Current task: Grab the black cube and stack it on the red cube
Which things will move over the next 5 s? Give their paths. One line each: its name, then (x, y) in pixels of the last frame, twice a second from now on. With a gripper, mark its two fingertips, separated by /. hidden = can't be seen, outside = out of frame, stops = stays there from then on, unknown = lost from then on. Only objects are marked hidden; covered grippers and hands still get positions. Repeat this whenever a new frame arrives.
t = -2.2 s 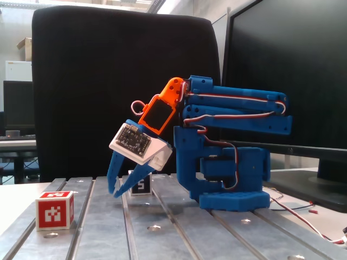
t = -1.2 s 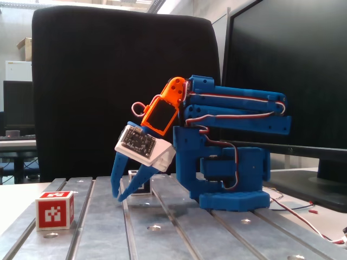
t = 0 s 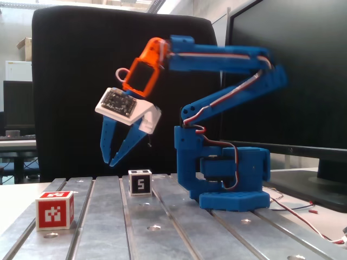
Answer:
gripper: (95, 164)/(95, 164) (108, 159)/(108, 159) (130, 161)/(130, 161) (141, 168)/(139, 167) (140, 169)/(135, 166) (144, 178)/(138, 174) (144, 186)/(138, 181) (142, 188)/(137, 182) stops

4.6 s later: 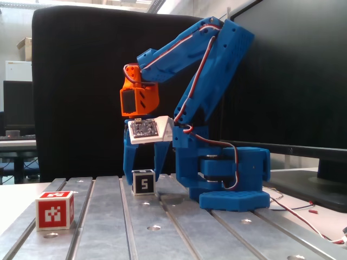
black cube: (144, 183) (144, 183) (136, 173) (109, 159) (84, 152) (70, 155) (57, 161) (53, 170) (54, 174) (55, 177) (56, 180)
gripper: (143, 188)/(138, 184) (143, 188)/(138, 184) (136, 180)/(132, 176) (111, 165)/(105, 160) (88, 162)/(87, 158) (67, 162)/(75, 159) (50, 173)/(64, 168) (51, 181)/(65, 175) (56, 185)/(68, 178) (54, 186)/(67, 179) (56, 194)/(69, 186)

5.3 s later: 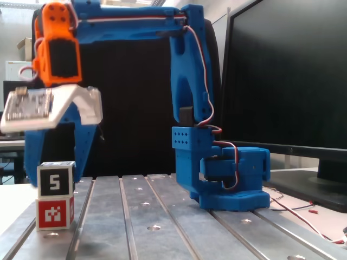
gripper: (56, 194)/(69, 186) (64, 185)/(82, 173) (59, 156)/(77, 149) (69, 141)/(73, 140) (77, 153)/(78, 153) (84, 161)/(84, 161) (87, 165)/(87, 165) (91, 171)/(91, 171) (94, 181)/(94, 181) (97, 188)/(97, 188) (102, 191)/(102, 191)

